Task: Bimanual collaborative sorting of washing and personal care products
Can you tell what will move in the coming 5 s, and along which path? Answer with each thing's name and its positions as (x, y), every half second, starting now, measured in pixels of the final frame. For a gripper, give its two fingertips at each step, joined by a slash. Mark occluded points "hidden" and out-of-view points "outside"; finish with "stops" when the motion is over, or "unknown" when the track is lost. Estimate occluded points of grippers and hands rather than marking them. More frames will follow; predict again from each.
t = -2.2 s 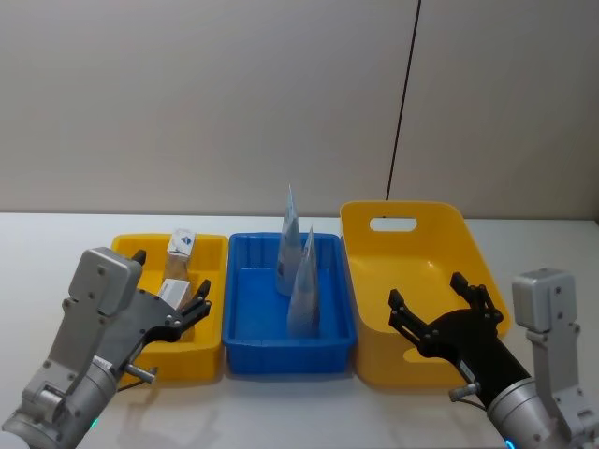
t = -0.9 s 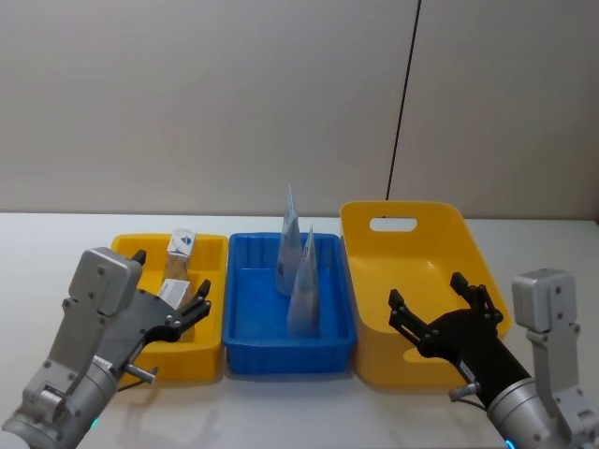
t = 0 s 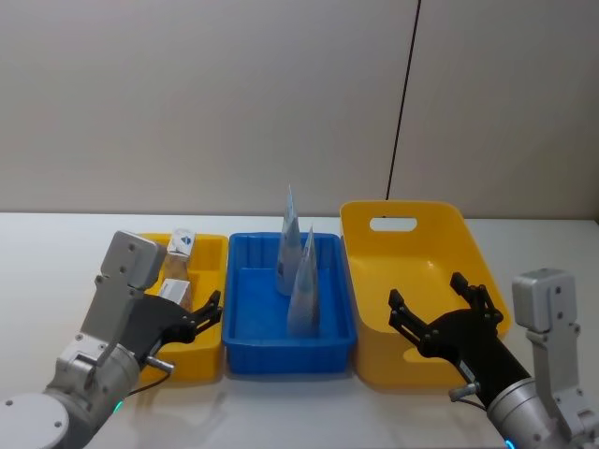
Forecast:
white box with red floral pattern: (173, 311) (173, 311) (173, 311) (173, 311) (173, 311) (173, 311) (173, 311) (173, 311) (170, 311) (165, 308) (159, 293)
robot's left gripper: (158, 271)/(215, 296) (140, 290)/(196, 313) (129, 298)/(184, 321) (123, 295)/(178, 313) (123, 295)/(177, 309) (129, 292)/(182, 305) (135, 290)/(187, 304) (142, 288)/(191, 301) (151, 287)/(179, 294) (149, 292)/(170, 298) (144, 282)/(165, 289)

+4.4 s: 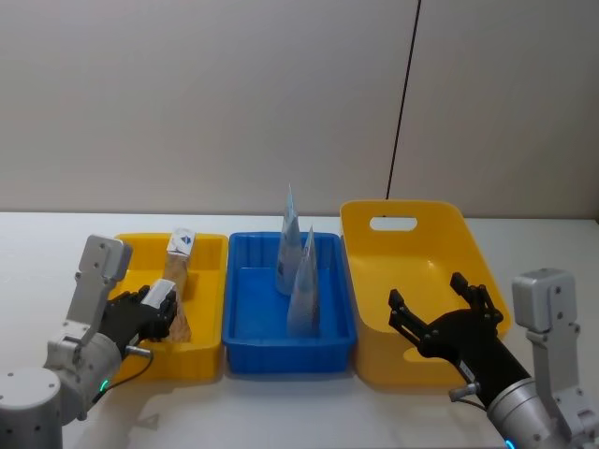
white box with red floral pattern: (166, 311) (160, 296) (157, 275) (165, 226) (179, 206) (189, 210) (199, 229) (213, 259) (219, 270) (223, 277) (223, 278)
robot's left gripper: (150, 291)/(170, 297) (145, 287)/(166, 293) (142, 240)/(163, 250) (154, 185)/(174, 201) (176, 165)/(192, 185) (194, 167)/(205, 193) (209, 184)/(213, 214) (225, 212)/(223, 245) (235, 227)/(231, 260) (236, 232)/(232, 265) (237, 234)/(232, 267)
robot's right gripper: (392, 293)/(453, 275) (392, 293)/(453, 275) (392, 293)/(453, 275) (392, 293)/(453, 275) (392, 293)/(453, 275) (392, 293)/(453, 275) (385, 296)/(444, 275) (364, 301)/(417, 272) (339, 309)/(382, 270) (328, 314)/(364, 268) (314, 323)/(343, 268)

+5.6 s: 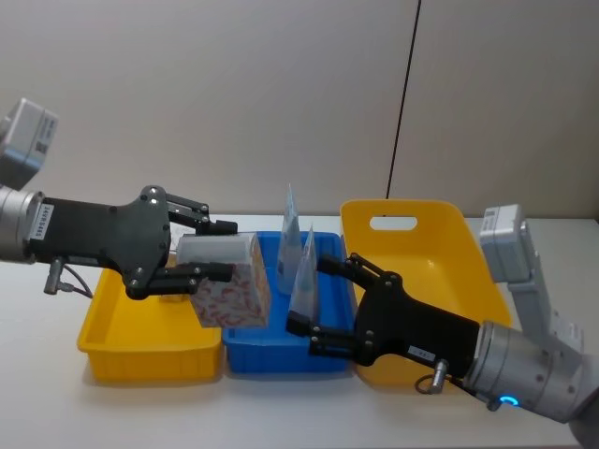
white box with red floral pattern: (224, 280) (224, 280) (224, 280) (224, 280) (224, 279) (221, 273) (231, 269) (244, 266) (271, 300) (314, 285) (369, 251)
robot's left gripper: (237, 234)/(233, 267) (237, 234)/(233, 267) (237, 234)/(233, 267) (237, 234)/(233, 267) (237, 234)/(233, 267) (238, 233)/(233, 268) (240, 215)/(230, 288) (240, 210)/(228, 294) stops
robot's right gripper: (289, 318)/(320, 260) (263, 321)/(293, 258) (245, 322)/(274, 256) (230, 323)/(259, 255) (215, 312)/(241, 257) (215, 294)/(229, 266) (219, 288)/(232, 262) (235, 291)/(247, 265) (261, 327)/(272, 299) (299, 312)/(312, 287) (353, 274)/(370, 254)

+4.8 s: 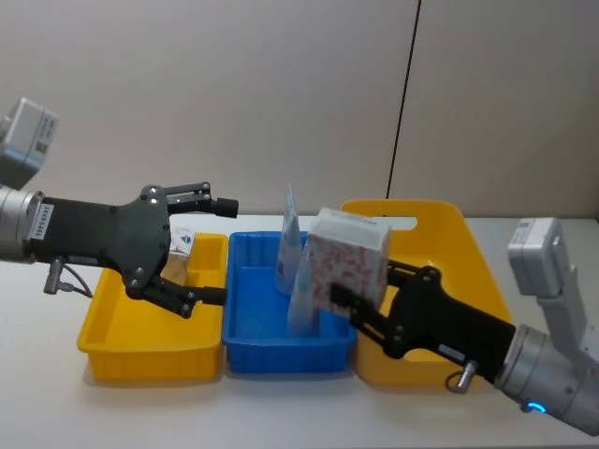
white box with red floral pattern: (347, 262) (402, 236) (441, 224) (469, 220) (486, 224) (475, 217) (439, 192) (434, 183) (426, 188) (417, 192) (410, 209)
robot's right gripper: (332, 288)/(346, 266) (383, 257)/(401, 241) (421, 243)/(441, 231) (453, 236)/(475, 228) (472, 236)/(494, 231) (465, 228)/(486, 224) (430, 202)/(450, 197) (425, 193)/(445, 189) (426, 199)/(446, 198) (406, 203)/(426, 202) (403, 208)/(422, 208)

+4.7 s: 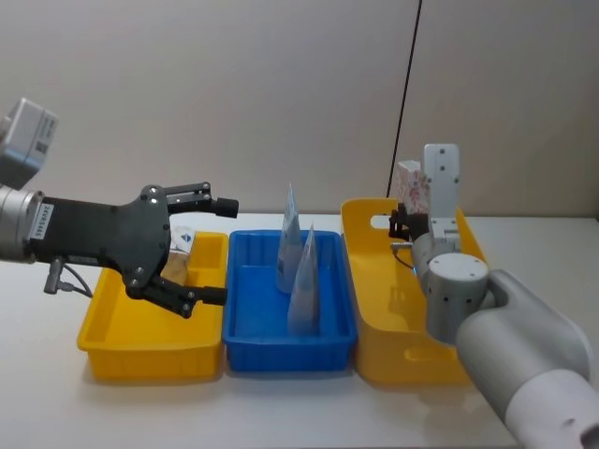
white box with red floral pattern: (414, 194) (407, 220) (401, 246) stops
robot's right gripper: (404, 204)/(424, 204) (403, 210)/(422, 209) (389, 210)/(431, 209) (384, 202)/(436, 203) (390, 194)/(445, 195) (410, 215)/(468, 214) (403, 244)/(464, 240) (380, 269)/(442, 263) (362, 286)/(426, 283) (344, 290)/(408, 289) (329, 284)/(392, 282)

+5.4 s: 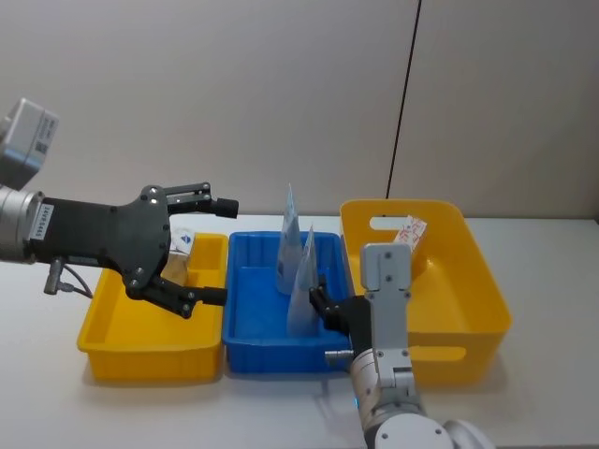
pale blue refill pouch: (304, 288) (304, 288) (304, 288) (304, 288) (304, 288) (304, 288) (304, 288) (304, 288) (309, 287) (320, 279) (326, 271)
robot's right gripper: (322, 277)/(385, 271) (313, 271)/(373, 259) (313, 271)/(371, 257) (315, 270)/(373, 256) (313, 273)/(370, 261) (297, 274)/(353, 261) (290, 266)/(345, 252) (291, 257)/(338, 246) (304, 252)/(325, 247) (320, 246)/(323, 245) (338, 207)/(340, 207)

